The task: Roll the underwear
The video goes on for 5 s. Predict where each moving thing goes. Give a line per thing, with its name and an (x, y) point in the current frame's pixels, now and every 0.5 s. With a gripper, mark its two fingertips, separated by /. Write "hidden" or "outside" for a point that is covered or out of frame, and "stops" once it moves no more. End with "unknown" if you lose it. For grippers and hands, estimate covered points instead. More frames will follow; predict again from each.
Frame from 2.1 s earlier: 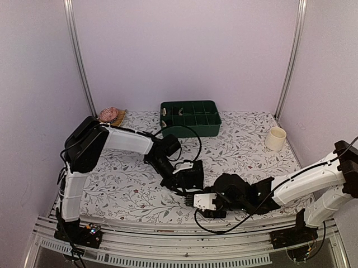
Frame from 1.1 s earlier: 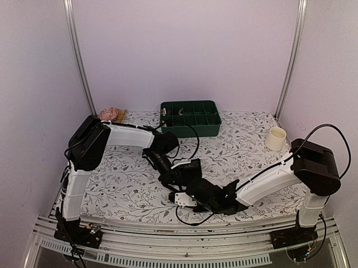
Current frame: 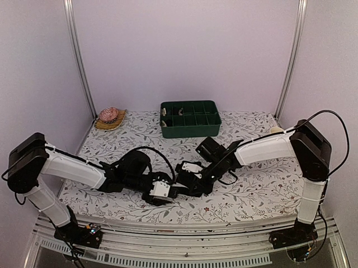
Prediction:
robot's left gripper: (175, 184)/(171, 202) (187, 193)/(183, 204) (187, 190)/(184, 200) (185, 188)/(182, 200) (187, 192)/(187, 193) (191, 193)/(191, 194) (191, 192)/(191, 193) (190, 193)/(190, 194) (189, 194)/(189, 195) (181, 183)/(176, 198) (173, 183)/(168, 202)
robot's right gripper: (191, 193)/(191, 193) (191, 195)/(191, 195) (192, 195)/(192, 195) (192, 195)/(192, 195) (194, 196)/(195, 193) (214, 184)/(219, 173) (204, 199)/(206, 186) (196, 199)/(197, 187) (197, 194)/(197, 191) (194, 194)/(194, 192) (193, 193)/(193, 191)

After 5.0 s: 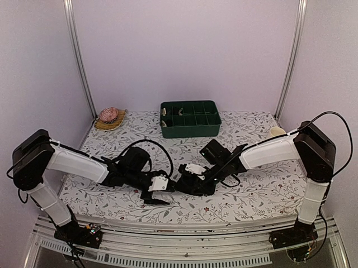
black underwear: (195, 184) (194, 187) (194, 188) (195, 188) (195, 188) (196, 187) (196, 187) (196, 187) (193, 188) (191, 192) (193, 192)
robot's left gripper: (174, 184)/(169, 204) (184, 181)/(180, 199) (184, 190)/(181, 201) (186, 196)/(185, 198) (188, 196)/(188, 197) (192, 195)/(191, 197) (192, 195)/(191, 197) (183, 182)/(178, 199) (180, 184)/(175, 202) (183, 189)/(179, 204) (184, 196)/(184, 197)
robot's right gripper: (193, 193)/(193, 191) (194, 198)/(194, 197) (194, 199)/(194, 198) (195, 198)/(197, 195) (205, 204)/(208, 191) (200, 207)/(201, 193) (198, 196)/(198, 193) (194, 198)/(194, 195) (190, 195)/(191, 192) (189, 199)/(190, 198) (192, 198)/(194, 194)

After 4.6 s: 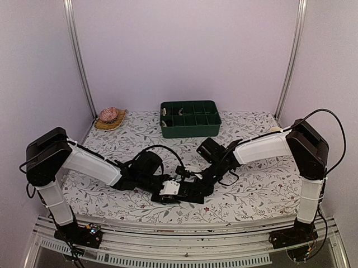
black underwear: (191, 193) (194, 191) (196, 190) (197, 188) (197, 188) (197, 189) (196, 190) (196, 190) (195, 193) (192, 197) (190, 203)
robot's left gripper: (183, 191)/(180, 202) (187, 195)/(186, 197) (190, 193)/(190, 195) (191, 193)/(190, 194) (190, 192)/(189, 194) (184, 184)/(180, 198) (187, 181)/(184, 192) (189, 184)/(185, 195) (186, 191)/(185, 193) (184, 195)/(182, 198) (182, 202)/(180, 206)
robot's right gripper: (189, 199)/(190, 198) (196, 198)/(199, 191) (209, 197)/(212, 184) (199, 198)/(199, 188) (197, 193)/(197, 189) (194, 193)/(195, 191) (193, 194)/(193, 192) (192, 195)/(193, 192) (191, 195)/(191, 193) (193, 204)/(194, 191) (199, 202)/(202, 186)

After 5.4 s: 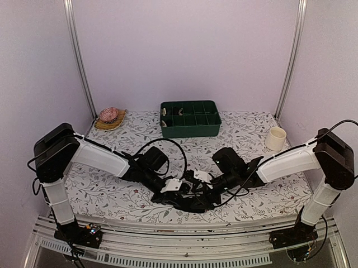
black underwear: (190, 205) (190, 205) (186, 204) (187, 206) (189, 208) (188, 207) (181, 194) (172, 161) (162, 127) (169, 105) (174, 113)
robot's left gripper: (183, 201)/(181, 206) (183, 201)/(181, 205) (179, 201)/(178, 205) (180, 202)/(178, 206) (182, 203)/(180, 207) (181, 203)/(179, 207) (177, 203)/(174, 206) (163, 157)/(161, 174) (132, 127)/(139, 147) (124, 137)/(132, 155) (123, 136)/(131, 153)
robot's right gripper: (191, 207)/(192, 192) (190, 211)/(190, 197) (186, 206)/(187, 193) (185, 210)/(186, 196) (188, 214)/(188, 199) (188, 213)/(189, 200) (184, 206)/(184, 204) (174, 178)/(174, 177) (168, 131)/(170, 130) (174, 105)/(176, 104) (180, 112)/(181, 112)

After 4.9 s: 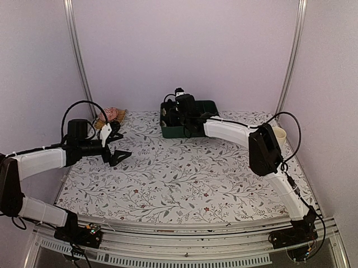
black underwear: (172, 112) (179, 118) (178, 123) (177, 131) (176, 141) (177, 144) (177, 148) (178, 150) stops
green divided organizer box: (190, 118) (190, 118) (191, 122) (191, 128) (190, 138) (191, 140) (192, 142) stops
robot's right gripper: (175, 109)/(177, 109) (183, 114)/(184, 114) (180, 119)/(182, 119) (184, 134)/(186, 134) (183, 141)/(184, 141) (180, 145)/(181, 145) (181, 149)/(183, 148) (181, 154)/(182, 154) (181, 155)/(183, 154) (179, 154)/(188, 152) (181, 141)/(185, 140)

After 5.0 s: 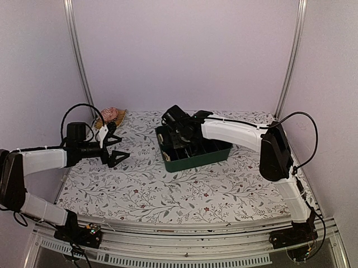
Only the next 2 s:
robot's left gripper: (121, 140)/(129, 155) (121, 140)/(129, 155) (121, 140)/(129, 155) (121, 140)/(129, 155) (104, 128)/(117, 140)
robot's right gripper: (181, 141)/(185, 140) (180, 145)/(181, 145) (177, 148)/(184, 146) (182, 129)/(203, 123) (218, 152)/(242, 145)

